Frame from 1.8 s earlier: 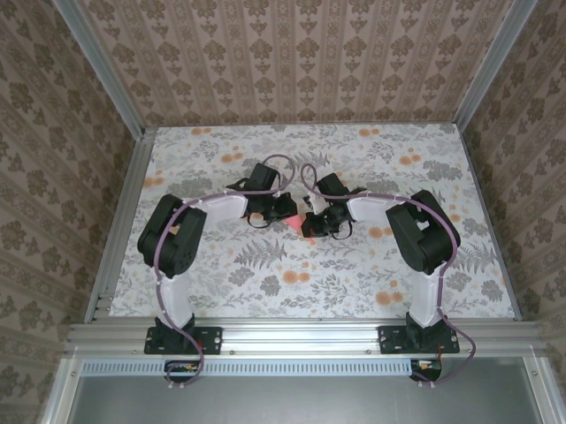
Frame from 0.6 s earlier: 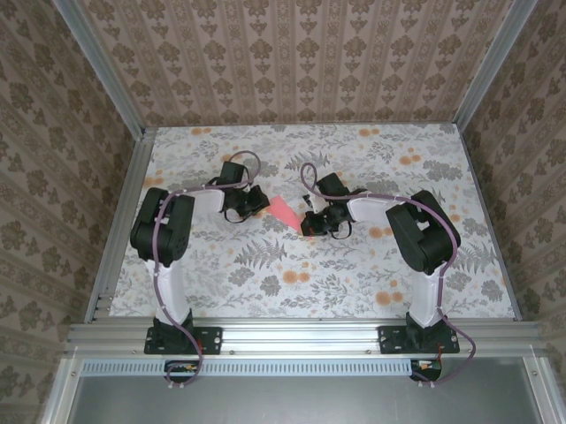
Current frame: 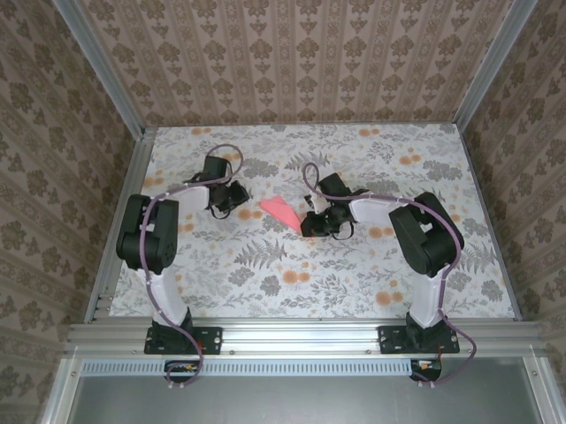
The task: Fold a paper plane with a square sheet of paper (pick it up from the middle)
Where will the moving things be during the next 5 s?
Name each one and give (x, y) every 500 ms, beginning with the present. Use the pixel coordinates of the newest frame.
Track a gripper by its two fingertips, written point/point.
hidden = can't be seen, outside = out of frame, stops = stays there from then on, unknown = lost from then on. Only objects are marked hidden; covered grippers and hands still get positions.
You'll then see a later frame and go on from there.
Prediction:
pink paper plane: (284, 213) (284, 213) (284, 213) (284, 213) (286, 212) (302, 201) (306, 202) (307, 207) (307, 210) stops
robot's left gripper: (242, 201)/(245, 199) (251, 207)/(271, 201) (275, 210)/(294, 206) (269, 221)/(280, 218) (277, 215)/(277, 215) (292, 194)/(292, 194) (299, 208)/(299, 208) (295, 209)/(296, 209) (296, 209)/(296, 209) (296, 209)/(296, 209) (290, 215)/(292, 214)
robot's right gripper: (302, 234)/(304, 234) (305, 205)/(320, 204) (326, 201)/(346, 202) (327, 200)/(347, 202) (327, 199)/(347, 201) (329, 195)/(349, 199) (320, 215)/(334, 217) (311, 223)/(324, 223) (307, 222)/(316, 223) stops

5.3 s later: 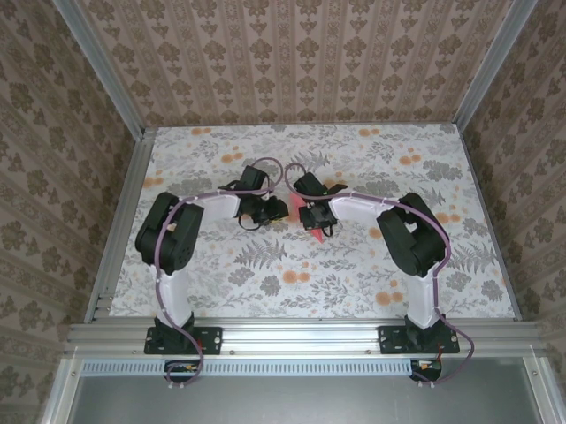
pink paper plane: (305, 213) (304, 214) (304, 214) (302, 208) (299, 202) (297, 197) stops
robot's left gripper: (280, 218)/(286, 215) (239, 216)/(254, 206) (234, 222)/(250, 210) (225, 223)/(247, 208) (215, 227)/(238, 210) (212, 229)/(235, 212) (205, 228)/(230, 212) (165, 210)/(192, 193) (149, 225)/(179, 213) (162, 209)/(192, 204) (169, 205)/(198, 203)
robot's right gripper: (309, 223)/(315, 222) (311, 224)/(312, 224) (308, 225)/(313, 224) (306, 224)/(313, 223) (310, 222)/(310, 221) (301, 204)/(302, 203) (297, 203)/(306, 202) (336, 160)/(365, 163) (392, 194)/(424, 201) (387, 191)/(419, 196) (381, 194)/(411, 195)

